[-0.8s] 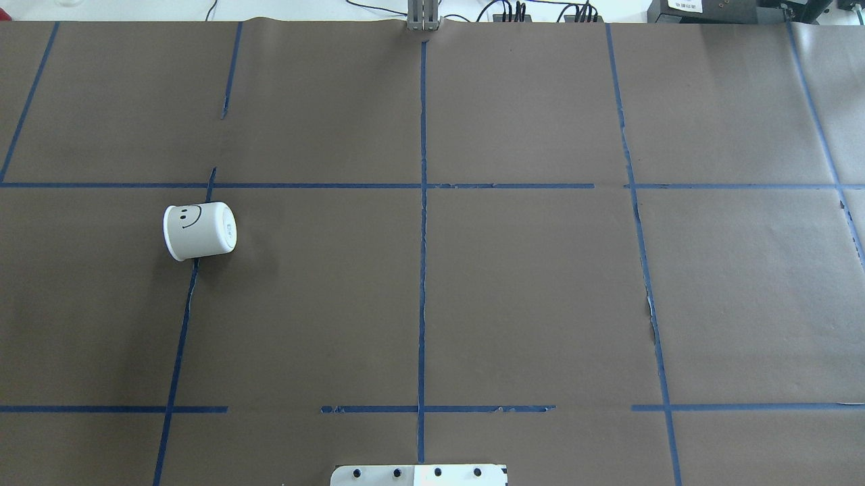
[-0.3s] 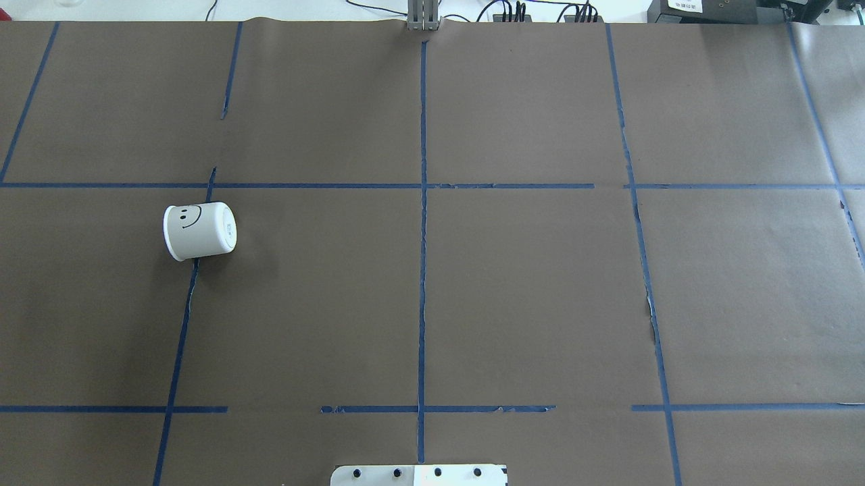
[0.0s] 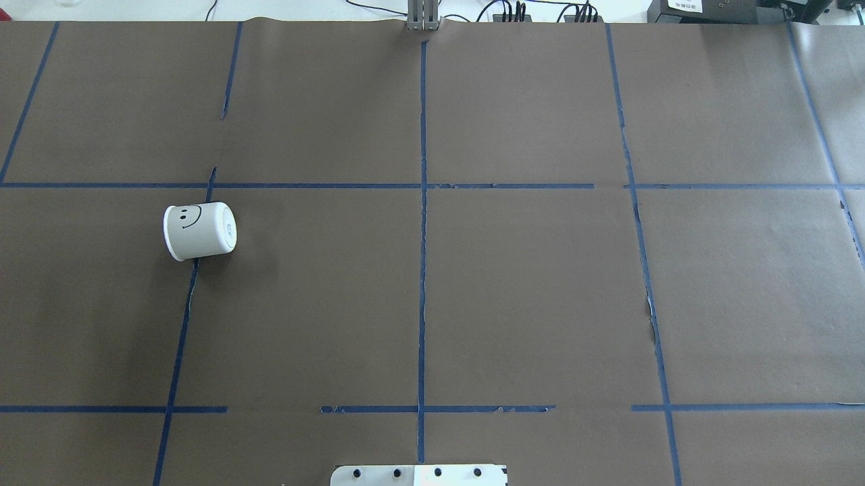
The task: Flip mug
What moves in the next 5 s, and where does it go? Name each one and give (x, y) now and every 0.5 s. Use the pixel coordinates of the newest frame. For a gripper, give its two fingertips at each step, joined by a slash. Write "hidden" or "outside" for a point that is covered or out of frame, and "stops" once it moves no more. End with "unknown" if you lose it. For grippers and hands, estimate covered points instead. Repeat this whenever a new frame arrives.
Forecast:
white smiley mug: (200, 231) (200, 231) (200, 231) (200, 231) (202, 231) (203, 231) (234, 210) (236, 185) (303, 188) (366, 204) (404, 236)
black robot gripper: outside outside (101, 201)/(98, 208) (145, 212)/(143, 220) (177, 212)/(174, 221) (204, 212)/(201, 221) (230, 202)/(227, 210) (230, 177)/(227, 185) (312, 173)/(305, 182) (387, 188)/(378, 195) (429, 230)/(420, 229)

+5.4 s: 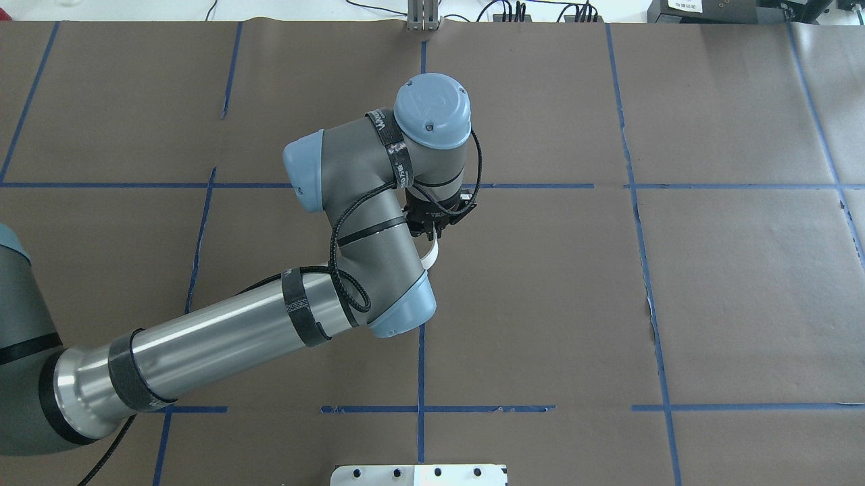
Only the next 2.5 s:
black robot gripper: (438, 238)/(428, 235) (455, 228)/(408, 240) (372, 189)/(308, 191) (238, 147)/(181, 134) (168, 131)/(119, 112) outside

